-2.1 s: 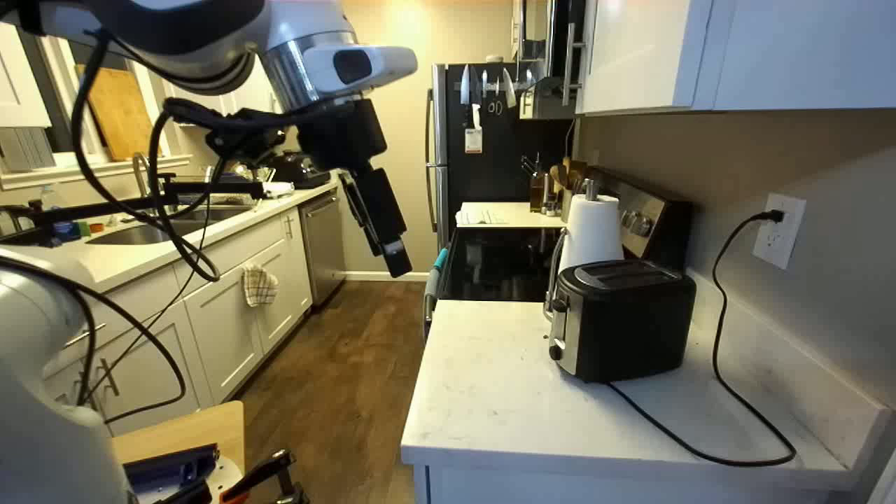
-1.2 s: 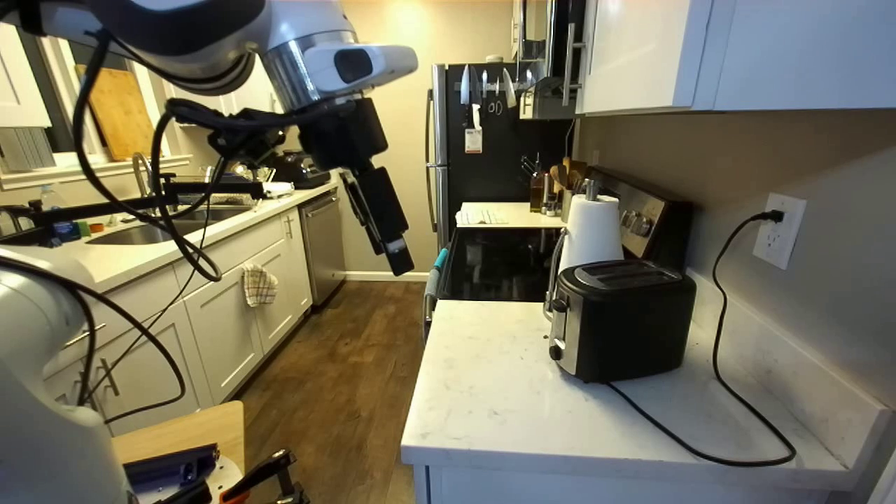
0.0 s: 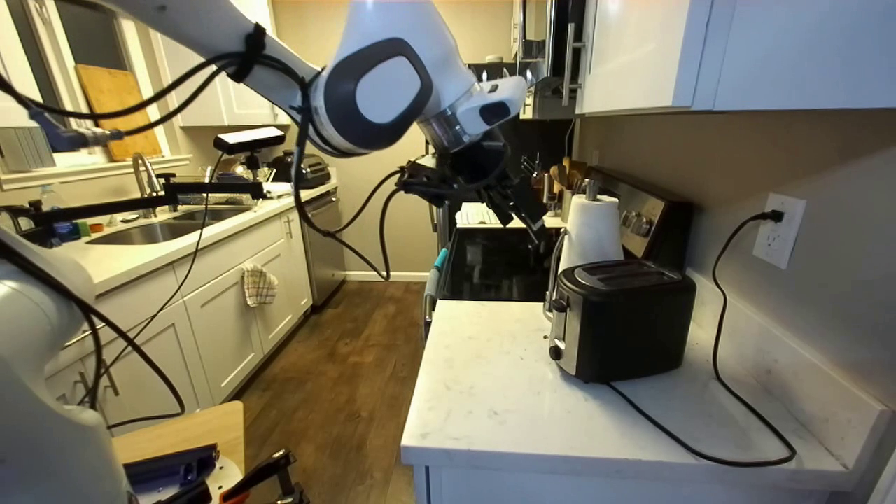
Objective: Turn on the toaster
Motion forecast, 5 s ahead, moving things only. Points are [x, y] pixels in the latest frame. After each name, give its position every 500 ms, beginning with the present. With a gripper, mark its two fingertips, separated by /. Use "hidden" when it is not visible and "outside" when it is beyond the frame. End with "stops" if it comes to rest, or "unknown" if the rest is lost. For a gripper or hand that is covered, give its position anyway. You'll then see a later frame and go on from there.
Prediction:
gripper: [541, 238]/[510, 224] [554, 255]/[523, 239] [560, 265]/[540, 254] [558, 279]/[555, 277] [565, 290]/[564, 290] [555, 294]/[555, 294] [555, 296]/[555, 296] [554, 298]/[553, 298] [543, 309]/[543, 309] [549, 305]/[548, 305] [530, 304]/[529, 304]

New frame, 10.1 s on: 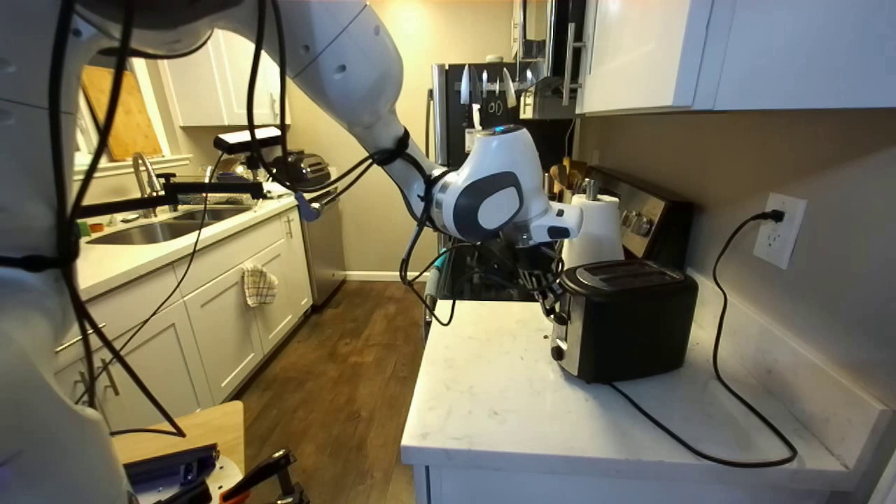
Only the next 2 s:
black toaster lever: [560, 318] [560, 321] [560, 327] [559, 335] [559, 337]
gripper: [550, 314]/[550, 314] [558, 317]/[558, 316] [561, 325]/[560, 325] [559, 337]/[559, 337] [560, 337]/[560, 337]

